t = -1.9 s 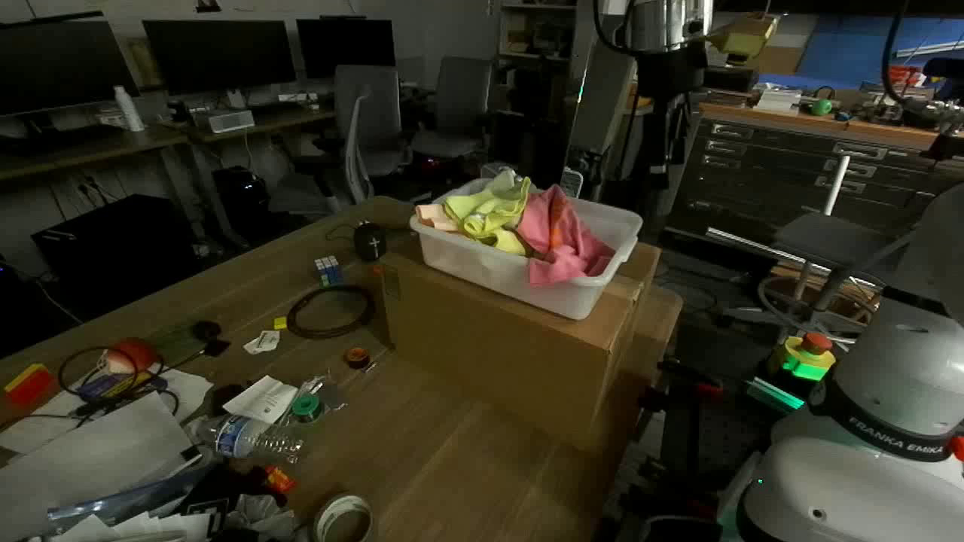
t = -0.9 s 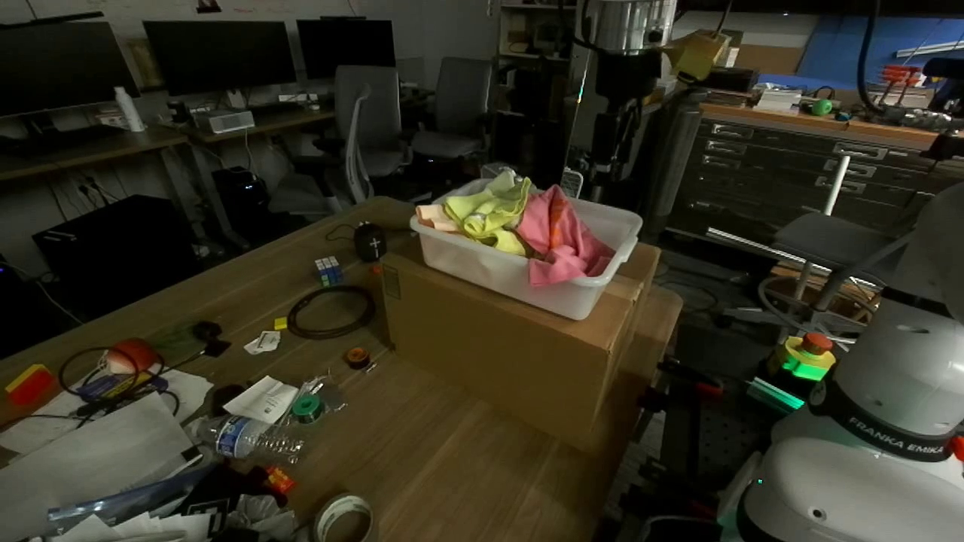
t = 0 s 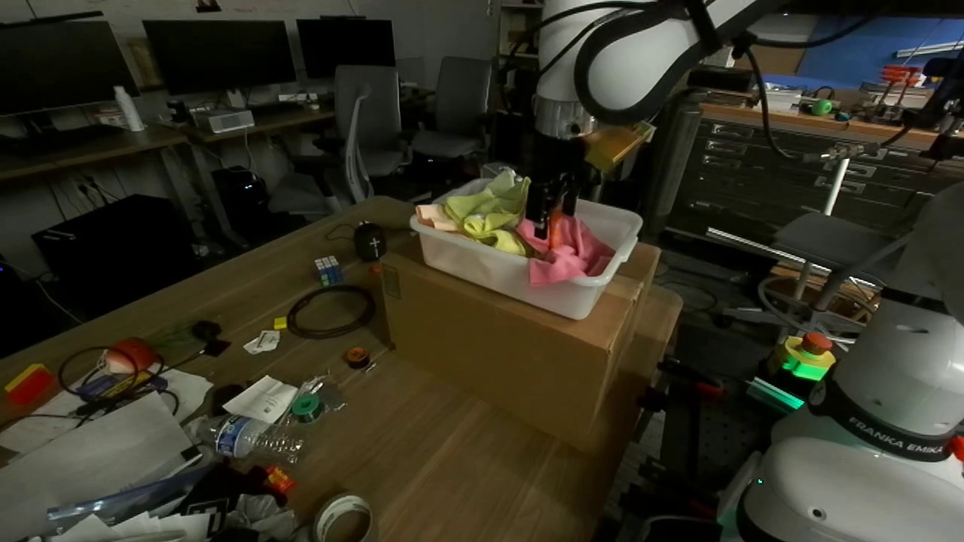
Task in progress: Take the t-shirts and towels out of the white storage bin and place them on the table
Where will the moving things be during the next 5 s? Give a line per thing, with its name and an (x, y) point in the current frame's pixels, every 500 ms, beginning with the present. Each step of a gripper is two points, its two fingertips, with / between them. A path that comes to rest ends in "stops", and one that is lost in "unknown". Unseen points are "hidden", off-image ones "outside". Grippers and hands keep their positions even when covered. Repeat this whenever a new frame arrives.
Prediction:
pink t-shirt with orange print: (565, 250) (566, 251) (566, 251) (570, 244) (574, 236) (579, 223) (590, 184) (602, 146) (592, 182) (583, 248) (574, 342)
white terry towel: hidden hidden hidden hidden hidden (558, 187) (551, 148) (545, 110) (508, 131) (466, 192) (439, 303)
gripper: (566, 213)/(541, 236) (562, 216)/(532, 236) (557, 224)/(535, 239) (548, 229)/(543, 232) (575, 217)/(571, 219) (596, 164)/(593, 166) (608, 82)/(603, 84) (609, 53)/(604, 55) (573, 73)/(569, 77) (527, 128)/(524, 133) (511, 193)/(511, 198)

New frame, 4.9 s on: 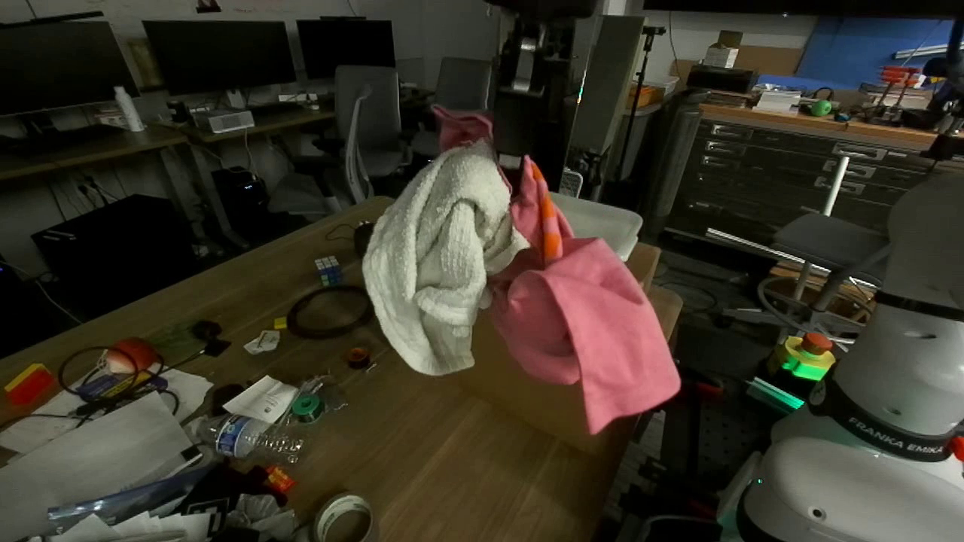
pink t-shirt with orange print: (580, 307) (559, 436) (550, 497) stops
white terry towel: (437, 256) (446, 431) (450, 513) stops
gripper: (504, 179)/(503, 184) (543, 196)/(552, 218) (542, 133)/(541, 174) (555, 119)/(534, 149) (537, 151)/(518, 173) (530, 185)/(514, 207) (521, 210)/(509, 232) (519, 225)/(511, 246) (519, 232)/(512, 253) (516, 232)/(508, 253) (515, 240)/(509, 254)

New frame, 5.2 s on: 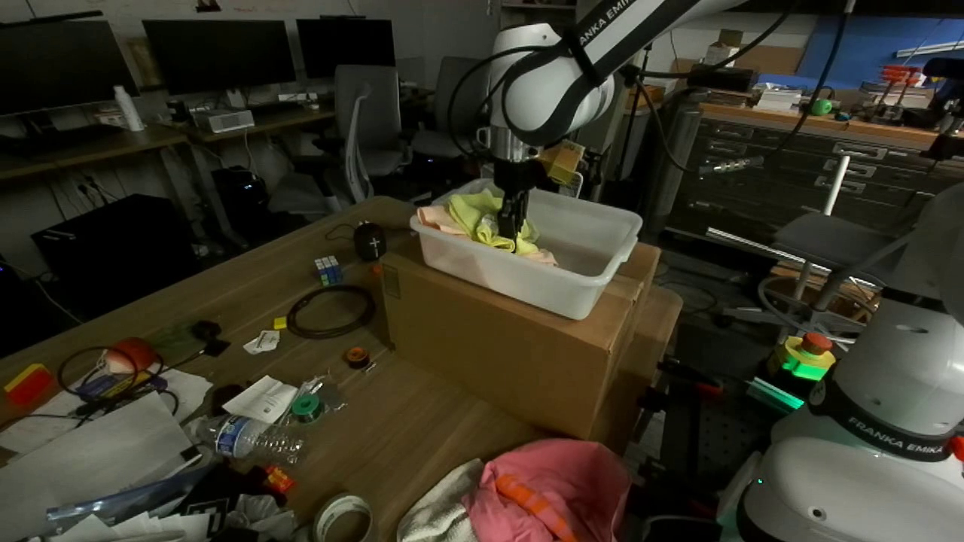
yellow-green towel: (494, 221) (493, 207) (496, 152) (505, 72) (504, 53) (495, 92) (499, 123) (493, 221) (474, 368) (455, 515) (450, 534)
peach t-shirt: (480, 236) (485, 233) (494, 215) (502, 185) (502, 177) (494, 232) (504, 297) hidden hidden hidden hidden
gripper: (514, 243)/(510, 251) (516, 230)/(514, 234) (522, 160)/(518, 163) (536, 86)/(531, 87) (537, 70)/(531, 70) (529, 121)/(525, 122) (531, 158)/(533, 158) (574, 193)/(582, 191) (552, 207)/(572, 203) (499, 178)/(508, 183) (532, 186)/(517, 196)

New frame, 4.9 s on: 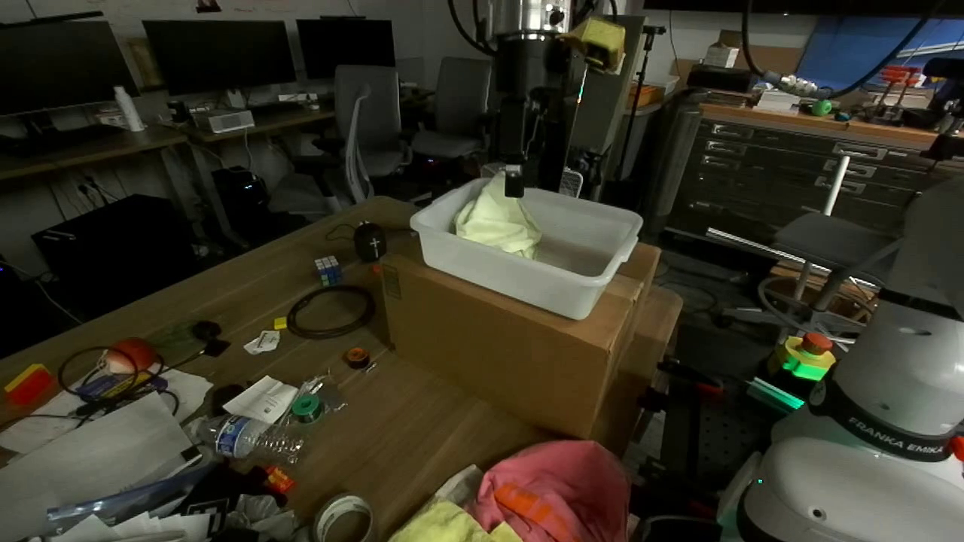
pale yellow cloth: (497, 221) (497, 221) (497, 221) (497, 221) (497, 221) (497, 221) (497, 221) (497, 221) (492, 206) (495, 154) (484, 67)
gripper: (529, 186)/(515, 195) (545, 197)/(517, 204) (544, 218)/(513, 226) (547, 230)/(517, 246) (543, 238)/(513, 255) (536, 238)/(507, 255) (534, 242)/(516, 254) (524, 245)/(521, 246) (516, 205)/(513, 206) (519, 118)/(516, 118) outside

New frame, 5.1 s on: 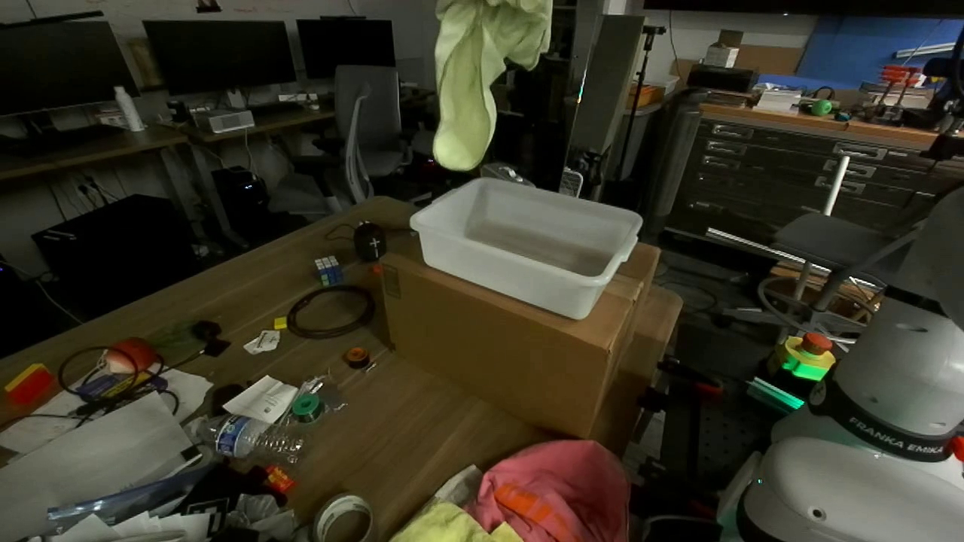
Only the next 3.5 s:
pale yellow cloth: (482, 54) (458, 98) (460, 179) (498, 265) (483, 398) (474, 470) stops
gripper: outside (490, 16)/(487, 15) (490, 111)/(488, 112) (527, 162)/(528, 172) (546, 143)/(555, 177) (629, 130)/(633, 168) (675, 128)/(677, 158) (661, 126)/(653, 148)

